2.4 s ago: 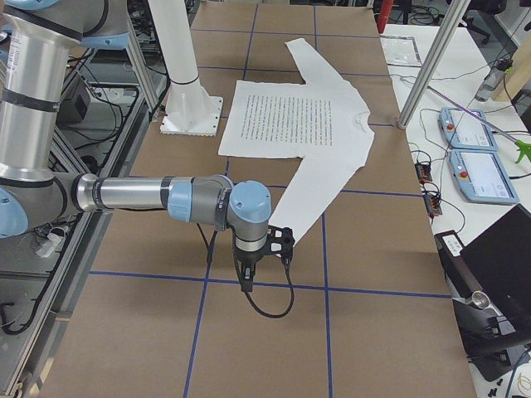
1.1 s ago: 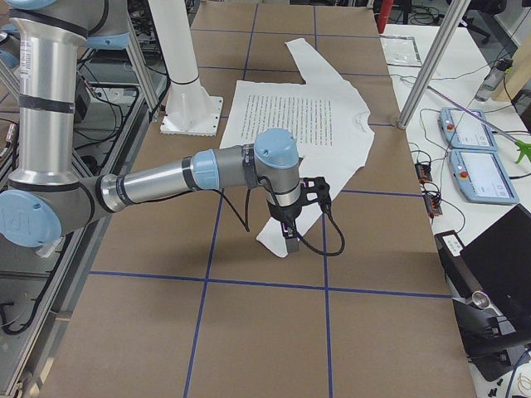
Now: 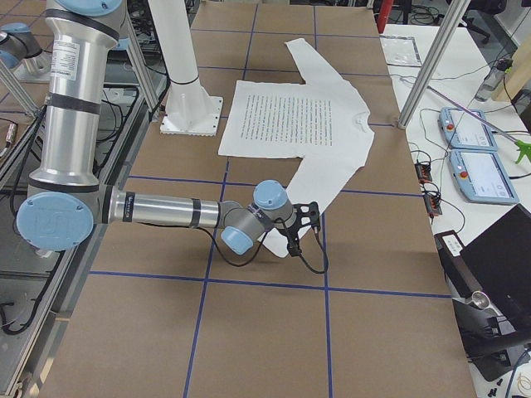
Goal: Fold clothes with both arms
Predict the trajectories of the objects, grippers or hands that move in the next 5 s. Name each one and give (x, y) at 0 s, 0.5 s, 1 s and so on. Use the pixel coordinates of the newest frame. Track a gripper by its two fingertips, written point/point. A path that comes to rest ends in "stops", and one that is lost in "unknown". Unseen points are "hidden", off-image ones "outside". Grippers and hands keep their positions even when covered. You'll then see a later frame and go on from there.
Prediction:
white long-sleeve shirt: (305, 133) (305, 133) (305, 133) (305, 133) (305, 133) (306, 133) (306, 131) (305, 128) (304, 124) (303, 120) (302, 117)
robot's right gripper: (298, 228)/(299, 251) (286, 236)/(287, 256) (280, 243)/(281, 258) (280, 246)/(281, 259) (280, 249)/(281, 260) (281, 253)/(281, 254) (293, 235)/(293, 235) (321, 171)/(321, 171) (338, 113)/(338, 113) (343, 74)/(343, 74) (338, 64)/(338, 64)

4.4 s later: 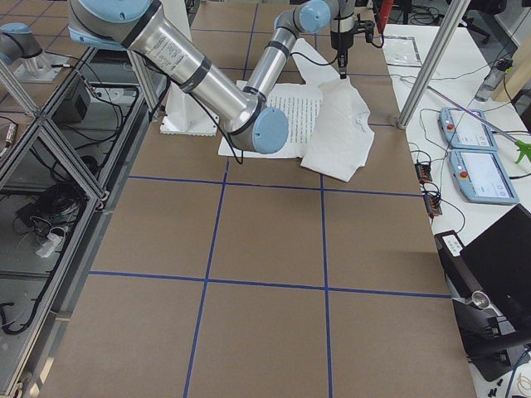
robot's left gripper: outside outside outside outside outside outside outside/(306, 2) (305, 11)/(296, 19) (299, 25)/(290, 32) (293, 37)/(283, 43) (291, 40)/(281, 45)
robot's right gripper: (343, 80)/(343, 80) (340, 65)/(340, 65) (332, 62)/(332, 62) (332, 57)/(332, 58) (335, 48)/(332, 57) (346, 50)/(342, 62) (357, 74)/(357, 87) (353, 113)/(357, 130) (331, 149)/(335, 168) (319, 161)/(322, 181) (316, 163)/(320, 183)

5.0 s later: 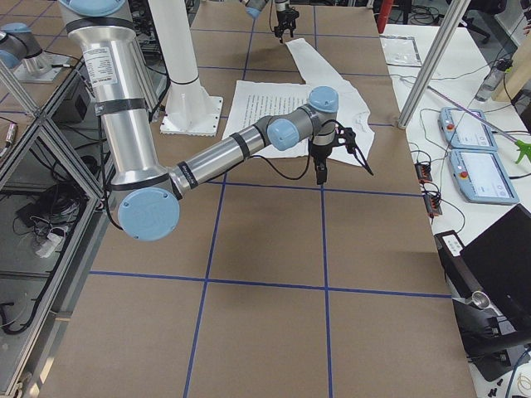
robot's left gripper: (291, 40)/(281, 45) (291, 42)/(283, 46) (288, 45)/(287, 46) (294, 42)/(294, 42) (319, 31)/(319, 31) (342, 30)/(342, 30) (340, 60)/(340, 60) (317, 97)/(317, 97) (306, 115)/(303, 117) (310, 107)/(300, 113) (322, 77)/(310, 84)
robot's right gripper: (316, 163)/(320, 183) (316, 164)/(319, 184) (316, 163)/(319, 183) (316, 162)/(319, 182) (316, 163)/(319, 183) (316, 162)/(319, 182) (316, 163)/(319, 183) (316, 163)/(319, 184) (317, 163)/(320, 183) (318, 149)/(323, 169) (313, 129)/(319, 145)

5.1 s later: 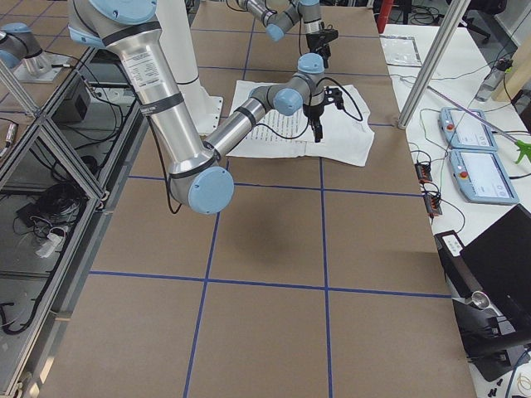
robot's left gripper: (325, 71)/(314, 77) (330, 55)/(318, 61) (330, 54)/(318, 60) (330, 54)/(318, 60) (330, 55)/(318, 61) (330, 55)/(317, 60) (321, 49)/(311, 55) (290, 46)/(283, 50) (256, 64)/(252, 67) (245, 79)/(243, 82) (245, 81)/(243, 84)
robot's right gripper: (312, 126)/(318, 142) (314, 120)/(319, 133) (305, 124)/(310, 135) (302, 132)/(308, 141) (303, 138)/(309, 147) (304, 155)/(312, 164) (298, 135)/(304, 147) (275, 115)/(273, 130) (244, 111)/(240, 128) (237, 116)/(233, 133) (237, 117)/(233, 134)

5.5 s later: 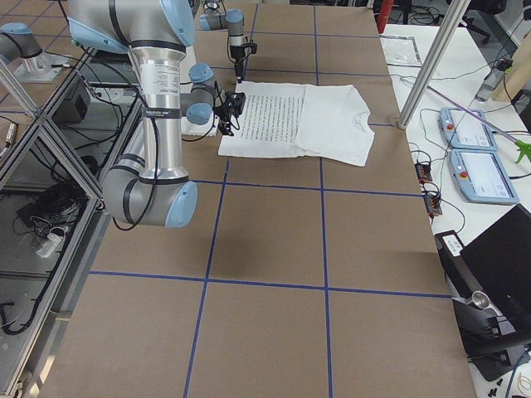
robot's right gripper: (237, 118)/(233, 136) (237, 119)/(233, 136) (235, 121)/(231, 138) (230, 129)/(225, 145) (227, 143)/(222, 154) (224, 147)/(219, 157) stops

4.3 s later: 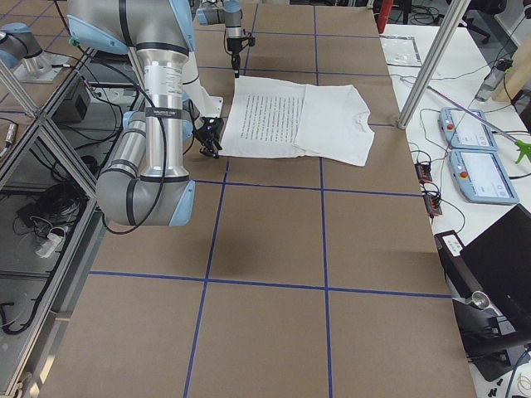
white long-sleeve shirt: (298, 121) (298, 121) (298, 121) (297, 120) (284, 112) (280, 108) (289, 110) (294, 110) (298, 111) stops
robot's left gripper: (237, 80)/(237, 80) (238, 80)/(237, 80) (237, 80)/(237, 80) (236, 76)/(236, 76) (224, 42)/(224, 42) (237, 33)/(237, 33) (275, 34)/(275, 34) (296, 49)/(296, 49) (314, 56)/(314, 56) (319, 65)/(319, 65) (319, 65)/(319, 67)
robot's right gripper: (221, 150)/(218, 158) (222, 148)/(218, 156) (223, 150)/(221, 155) (227, 147)/(226, 148) (218, 117)/(218, 117) (233, 100)/(232, 100) (269, 98)/(269, 99) (297, 109)/(297, 109) (313, 114)/(313, 114) (322, 124)/(322, 124) (326, 127)/(326, 130)

